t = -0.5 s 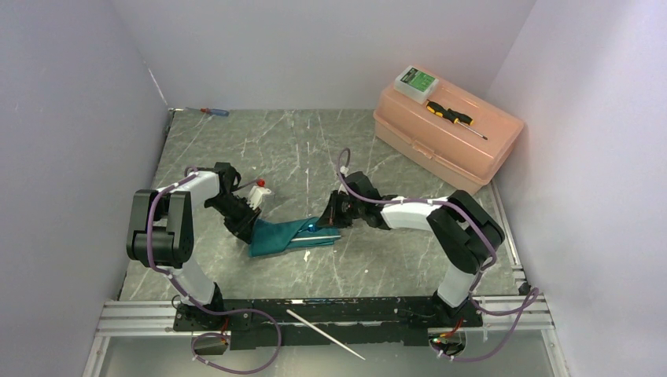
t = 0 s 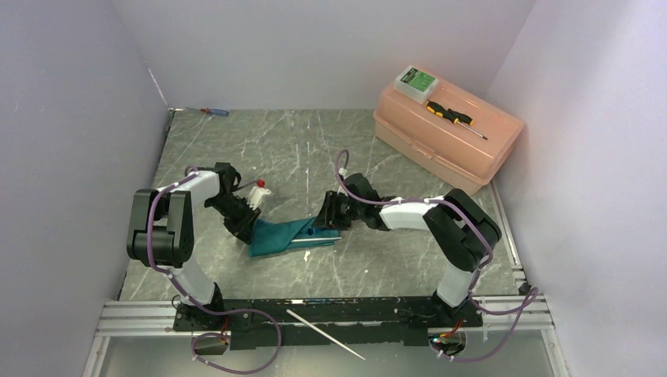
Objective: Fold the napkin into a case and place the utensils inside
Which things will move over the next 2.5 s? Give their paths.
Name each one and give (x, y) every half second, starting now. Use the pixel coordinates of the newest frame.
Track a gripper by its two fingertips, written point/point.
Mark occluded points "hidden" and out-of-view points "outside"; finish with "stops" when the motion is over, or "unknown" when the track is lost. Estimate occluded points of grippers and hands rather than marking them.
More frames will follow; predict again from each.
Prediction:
left gripper: (249, 243)/(254, 233) (244, 236)/(256, 204) (248, 206)/(241, 173) (248, 199)/(234, 174) (240, 195)/(228, 176) (244, 202)/(234, 185)
right gripper: (315, 226)/(322, 213) (326, 207)/(340, 175) (391, 191)/(441, 174) (441, 162)/(489, 182) (435, 188)/(485, 204) (424, 186)/(474, 195)

